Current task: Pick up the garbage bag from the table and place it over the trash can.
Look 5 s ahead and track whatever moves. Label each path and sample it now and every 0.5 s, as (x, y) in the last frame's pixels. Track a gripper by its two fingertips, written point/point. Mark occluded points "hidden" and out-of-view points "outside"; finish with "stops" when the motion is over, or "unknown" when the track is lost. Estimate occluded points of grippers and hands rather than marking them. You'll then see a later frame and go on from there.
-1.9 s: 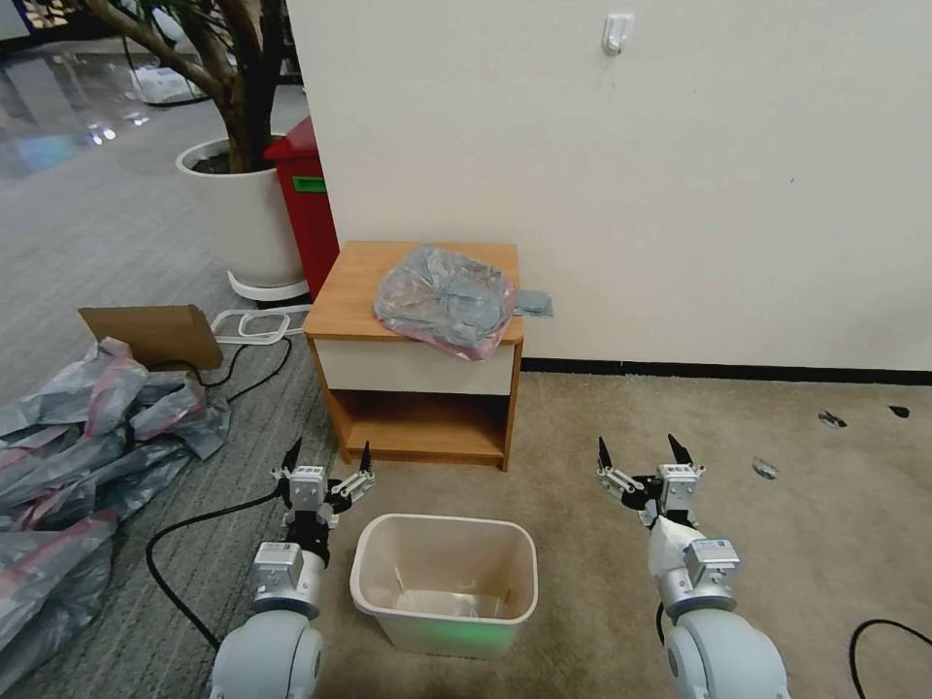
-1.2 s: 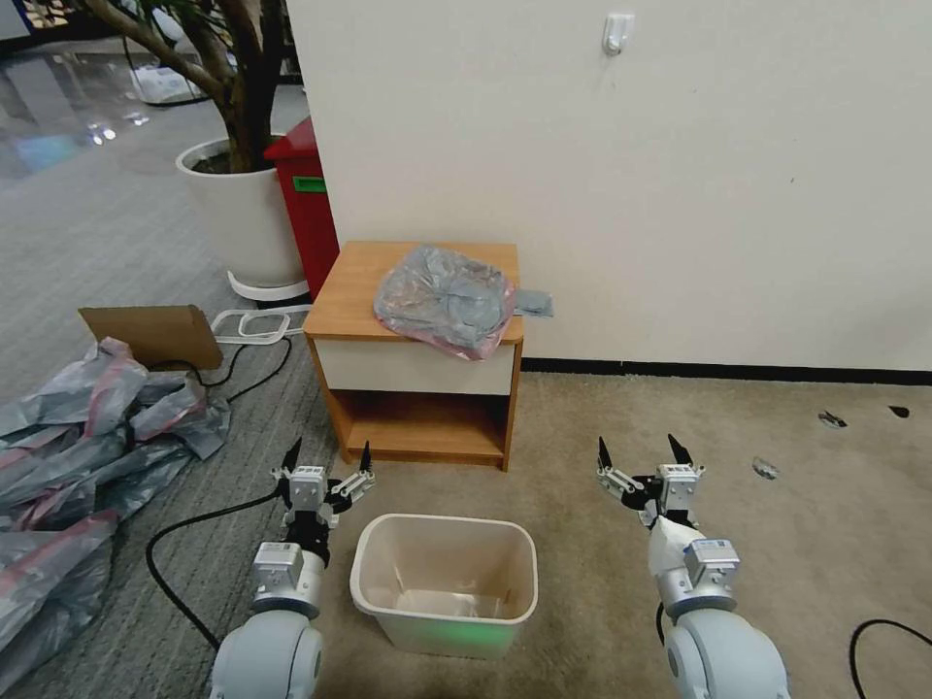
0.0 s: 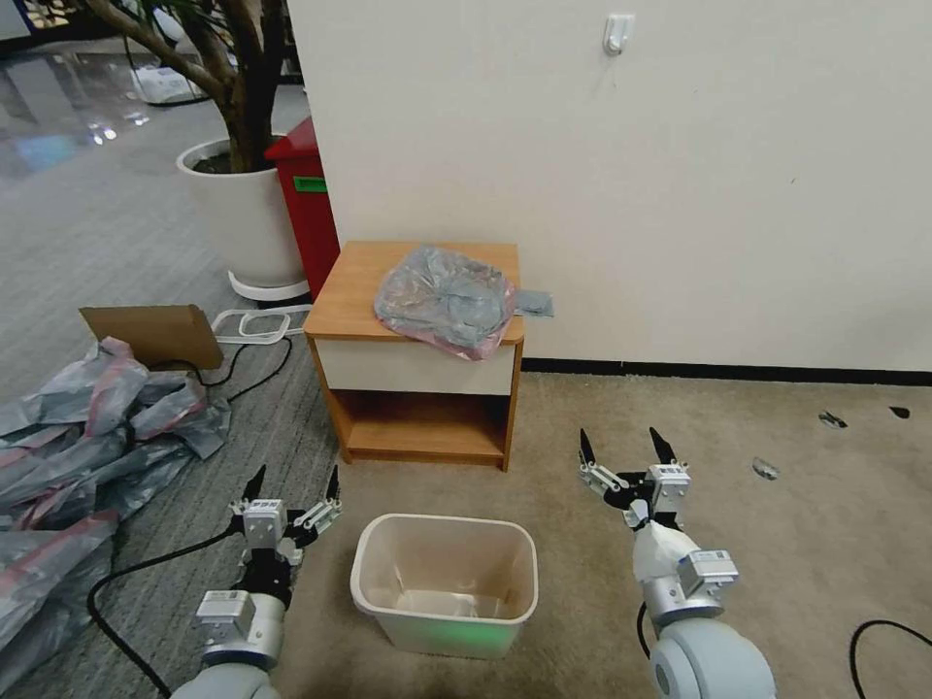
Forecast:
gray garbage bag: (447, 301) (447, 301) (447, 301) (447, 301) (447, 301) (447, 300) (443, 337) (439, 383) (432, 431) (414, 487) (395, 544)
robot's left gripper: (267, 467)/(337, 466) (271, 469)/(342, 469) (261, 476)/(334, 478) (257, 485)/(331, 486) (253, 487)/(328, 487) (254, 486)/(328, 486) (251, 486)/(324, 484) (246, 488)/(320, 484) (194, 459)/(278, 446) (201, 471)/(283, 455) (217, 473)/(296, 460)
robot's right gripper: (651, 431)/(584, 432) (600, 393)/(550, 381) (558, 348)/(528, 317) (550, 329)/(522, 297) (544, 317)/(522, 290) (536, 308)/(528, 298) (534, 302)/(534, 302) (533, 327)/(533, 327) (522, 445)/(522, 445) (502, 522)/(502, 522) (486, 538)/(486, 538)

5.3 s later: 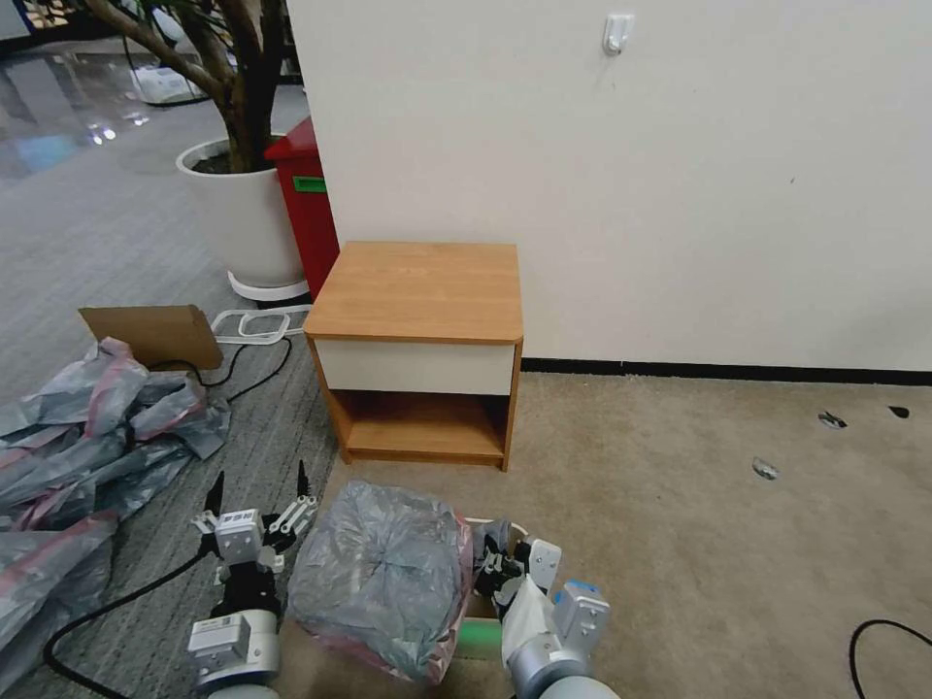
gray garbage bag: (384, 578) (386, 577) (389, 577) (395, 577) (399, 577) (405, 575) (411, 572) (414, 567) (412, 562) (412, 535) (412, 507)
beige plastic trash can: (444, 584) (444, 584) (444, 584) (444, 584) (444, 584) (444, 584) (443, 584) (445, 584) (450, 583) (451, 551) (455, 522)
robot's left gripper: (224, 474)/(302, 462) (226, 472)/(304, 460) (229, 472)/(306, 462) (325, 502)/(392, 505) (310, 530)/(379, 532) (314, 542)/(381, 544) (346, 549)/(405, 549) (363, 553)/(395, 554) (381, 556)/(385, 556) (374, 513)/(378, 513) (377, 484)/(381, 484)
robot's right gripper: (483, 546)/(483, 546) (503, 550)/(468, 543) (530, 553)/(466, 545) (577, 460)/(512, 455) (629, 407)/(565, 393) (655, 410)/(591, 391) (667, 415)/(602, 394) (672, 417)/(607, 395) (670, 415)/(606, 393) (567, 426)/(507, 419) (481, 502)/(422, 522)

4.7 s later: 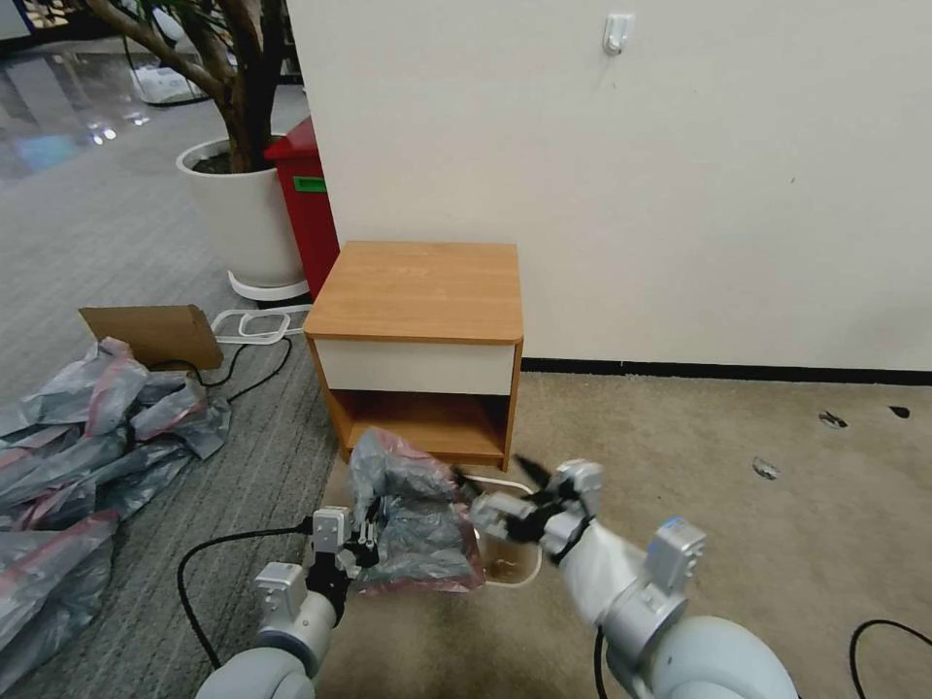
gray garbage bag: (412, 517) (412, 501) (415, 501) (418, 501) (417, 500) (417, 498) (422, 493) (428, 488) (438, 483) (444, 478) (437, 471)
beige plastic trash can: (451, 530) (457, 517) (460, 518) (463, 518) (462, 517) (462, 516) (461, 514) (460, 513) (457, 508) (452, 499) (444, 484)
robot's left gripper: (376, 495)/(380, 495) (379, 480)/(382, 480) (385, 477)/(388, 478) (384, 476)/(387, 476) (384, 478)/(388, 478) (384, 476)/(387, 476) (377, 475)/(380, 476) (377, 477)/(380, 477) (376, 467)/(379, 468) (367, 460)/(370, 460) (360, 451)/(363, 451)
robot's right gripper: (513, 461)/(453, 472) (481, 503)/(424, 517) (488, 494)/(433, 498) (487, 493)/(437, 495) (465, 492)/(441, 494) (457, 490)/(457, 490) (454, 484)/(453, 484) (482, 439)/(482, 439) (527, 432)/(527, 432) (552, 442)/(549, 443) (570, 451)/(566, 451)

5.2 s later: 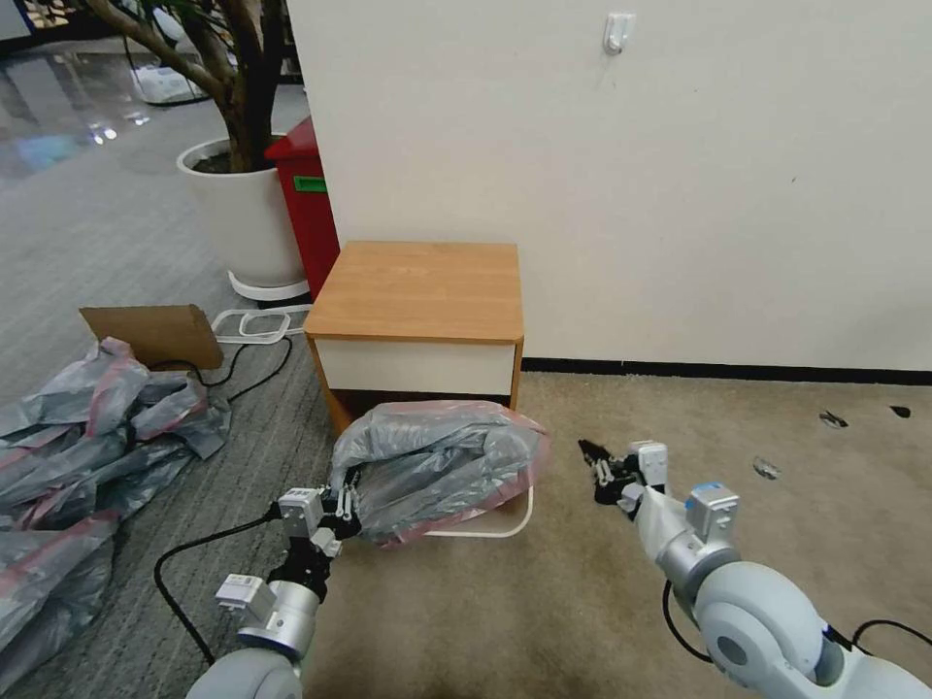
beige plastic trash can: (441, 479) (430, 470) (438, 474) (441, 477) (442, 480) (440, 479) (435, 473) (429, 468) (424, 465) (429, 465) (436, 469)
robot's left gripper: (356, 451)/(359, 451) (346, 455)/(349, 454) (356, 453)/(359, 453) (361, 452)/(364, 452) (364, 456)/(367, 456) (361, 456)/(364, 456) (354, 452)/(357, 452) (340, 448)/(343, 447) (333, 450)/(336, 449) (340, 452)/(342, 451) (346, 457)/(348, 456)
robot's right gripper: (586, 441)/(583, 442) (546, 462)/(522, 457) (518, 503)/(465, 499) (511, 504)/(459, 495) (500, 496)/(449, 484) (481, 483)/(451, 475) (476, 480)/(472, 480) (484, 489)/(484, 489) (498, 491)/(498, 491) (507, 489)/(506, 489) (543, 488)/(517, 495)

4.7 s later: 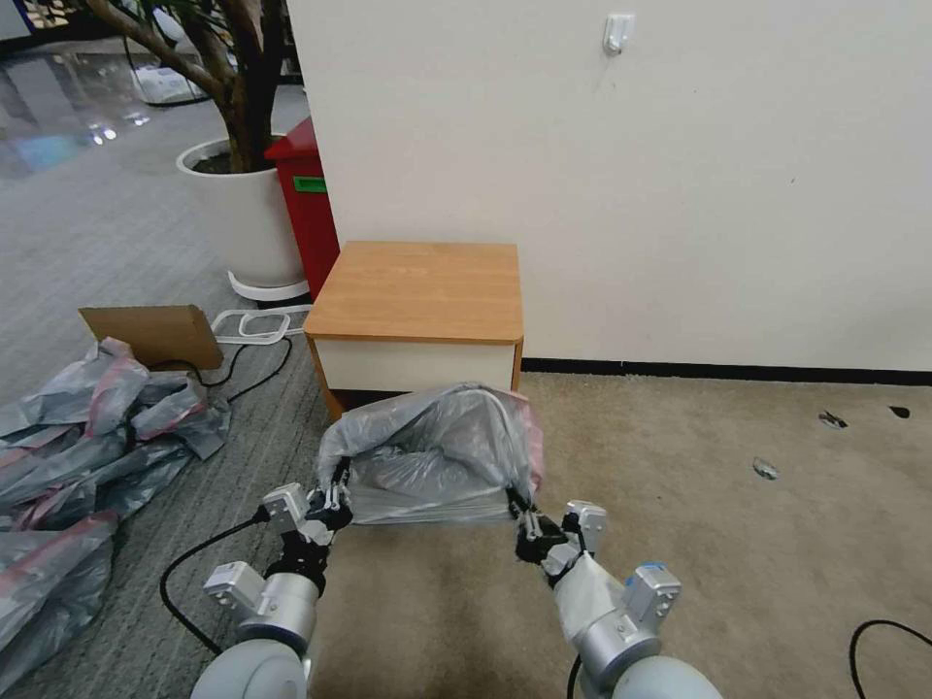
gray garbage bag: (433, 457) (439, 468) (446, 476) (454, 475) (452, 470) (450, 470) (450, 470) (462, 475) (467, 477) (465, 480) (451, 485)
beige plastic trash can: (433, 465) (439, 473) (446, 479) (454, 478) (453, 473) (451, 473) (451, 473) (463, 476) (471, 479) (470, 483) (456, 489)
robot's left gripper: (345, 455)/(347, 455) (339, 458)/(342, 457) (370, 475)/(372, 474) (370, 467)/(372, 466) (369, 464)/(372, 464) (369, 465)/(371, 464) (369, 466)/(371, 465) (378, 468)/(380, 468) (393, 467)/(395, 466) (396, 465)/(398, 464) (358, 468)/(361, 467)
robot's right gripper: (520, 488)/(514, 487) (540, 499)/(499, 516) (574, 416)/(529, 406) (568, 432)/(532, 421) (551, 427)/(526, 420) (538, 421)/(531, 419) (535, 419)/(535, 419) (551, 418)/(551, 418) (560, 424)/(560, 424) (559, 433)/(559, 433) (594, 419)/(565, 418)

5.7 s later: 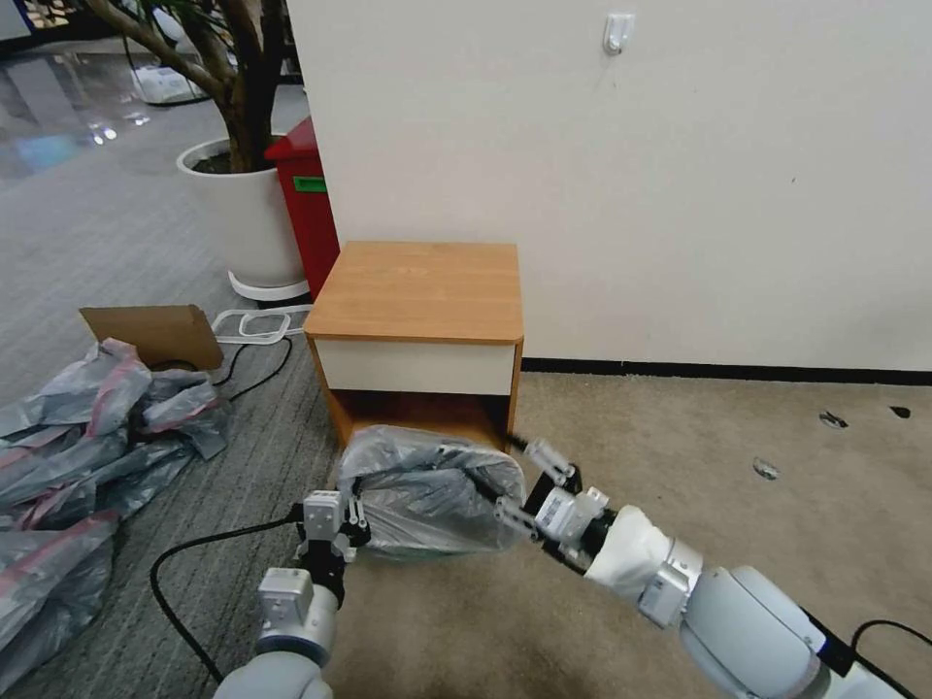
gray garbage bag: (431, 492) (450, 507) (469, 516) (491, 529) (502, 532) (470, 536) (475, 555) (480, 569) stops
beige plastic trash can: (435, 497) (453, 513) (472, 521) (494, 534) (505, 536) (472, 540) (476, 558) (480, 572) stops
robot's left gripper: (357, 465)/(360, 465) (379, 474)/(382, 474) (399, 482)/(402, 483) (423, 488)/(426, 489) (433, 493)/(437, 494) (395, 510)/(397, 510) (402, 536)/(404, 536) (404, 554)/(406, 553) (389, 558)/(420, 553) (371, 541)/(430, 538) (300, 452)/(367, 457)
robot's right gripper: (490, 432)/(467, 473) (472, 493)/(472, 493) (473, 506)/(473, 506) (469, 513)/(469, 513) (472, 514)/(472, 514) (488, 496)/(487, 497) (513, 433)/(495, 449) (537, 431)/(486, 470) (544, 432)/(488, 474) (547, 432)/(489, 470) (638, 446)/(569, 455)

